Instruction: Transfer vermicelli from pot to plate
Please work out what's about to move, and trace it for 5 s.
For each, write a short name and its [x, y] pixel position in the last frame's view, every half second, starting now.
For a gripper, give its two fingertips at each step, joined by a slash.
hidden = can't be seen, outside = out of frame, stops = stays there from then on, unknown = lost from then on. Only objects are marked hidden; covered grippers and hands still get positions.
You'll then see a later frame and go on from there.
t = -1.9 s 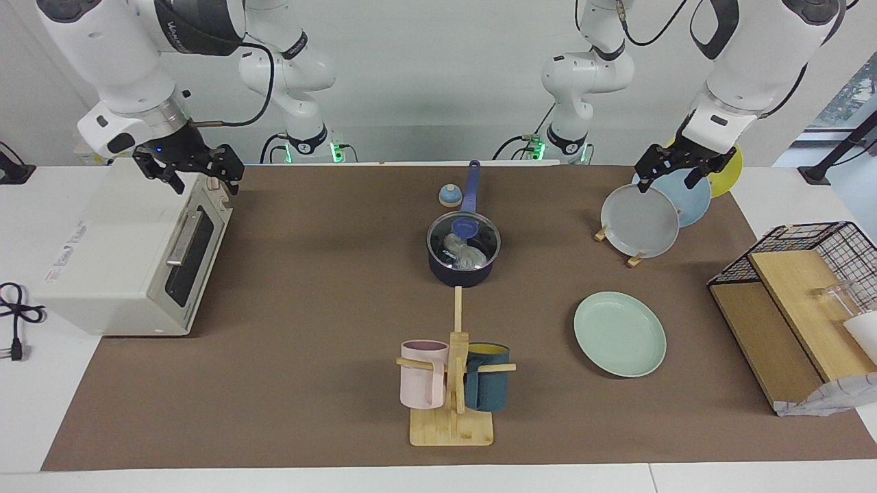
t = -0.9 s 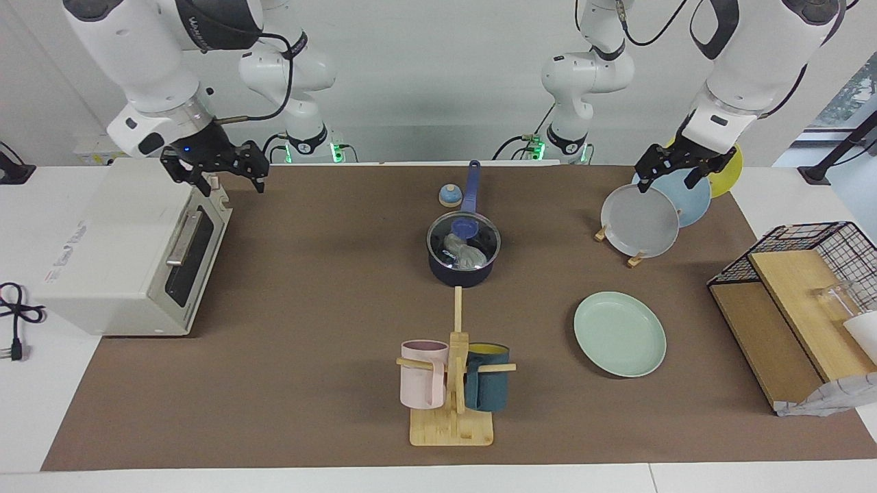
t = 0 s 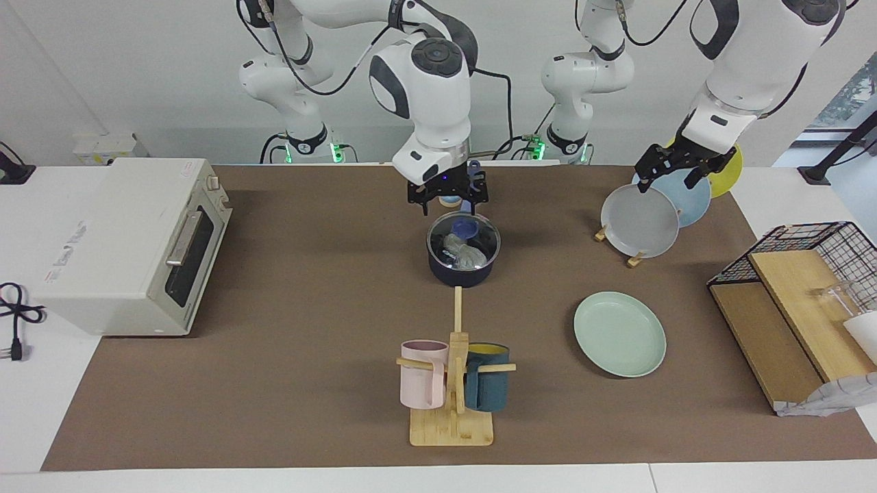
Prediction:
glass pot lid with blue knob: [463, 241] [463, 241] [463, 241] [463, 241] [463, 241] [464, 241] [453, 244] [399, 259] [328, 283] [315, 295] [302, 306]
robot's left gripper: [645, 189]/[688, 184] [645, 189]/[688, 184] [645, 189]/[688, 184] [645, 189]/[688, 184] [645, 189]/[688, 184] [645, 189]/[688, 184] [645, 189]/[688, 184] [645, 189]/[688, 184] [643, 186]/[686, 181] [545, 191]/[587, 187] [431, 220]/[467, 216]
robot's right gripper: [426, 214]/[469, 214] [448, 228]/[487, 228] [447, 233]/[484, 233] [448, 233]/[482, 233] [451, 233]/[479, 233] [451, 234]/[477, 233] [439, 229]/[467, 228] [363, 257]/[392, 251] [284, 284]/[314, 275] [273, 302]/[302, 294] [276, 308]/[304, 300]

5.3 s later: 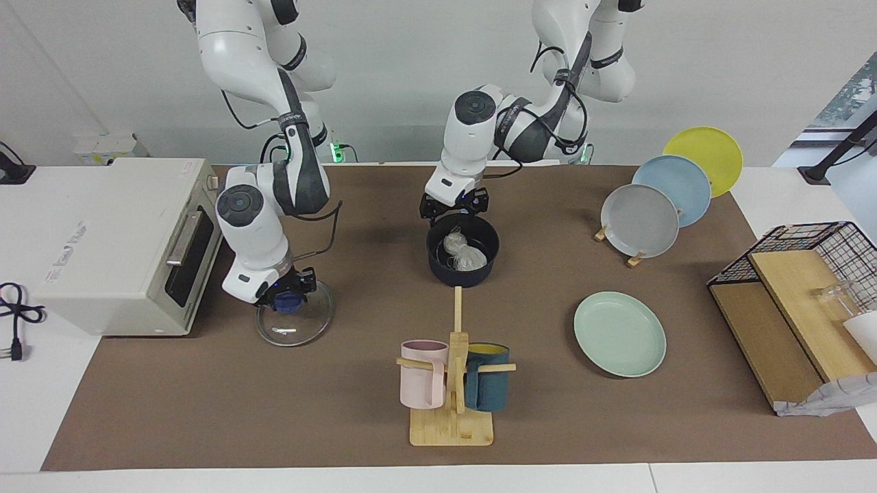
white vermicelli bundle: [465, 252] [465, 252] [465, 252] [465, 255] [486, 247] [543, 257] [630, 310] [621, 330] stops
robot's left gripper: [433, 230]/[468, 225] [437, 243]/[471, 238] [439, 251]/[473, 246] [451, 254]/[463, 252] [473, 236]/[482, 235] [576, 234]/[587, 233] [621, 295]/[630, 294] [613, 317]/[622, 317] [607, 319]/[628, 319] [632, 278]/[674, 278] [643, 194]/[686, 192]
robot's right gripper: [274, 309]/[305, 300] [255, 295]/[298, 284] [210, 218]/[260, 212] [206, 205]/[256, 200] [200, 204]/[249, 200] [197, 195]/[247, 193] [207, 193]/[256, 188] stops

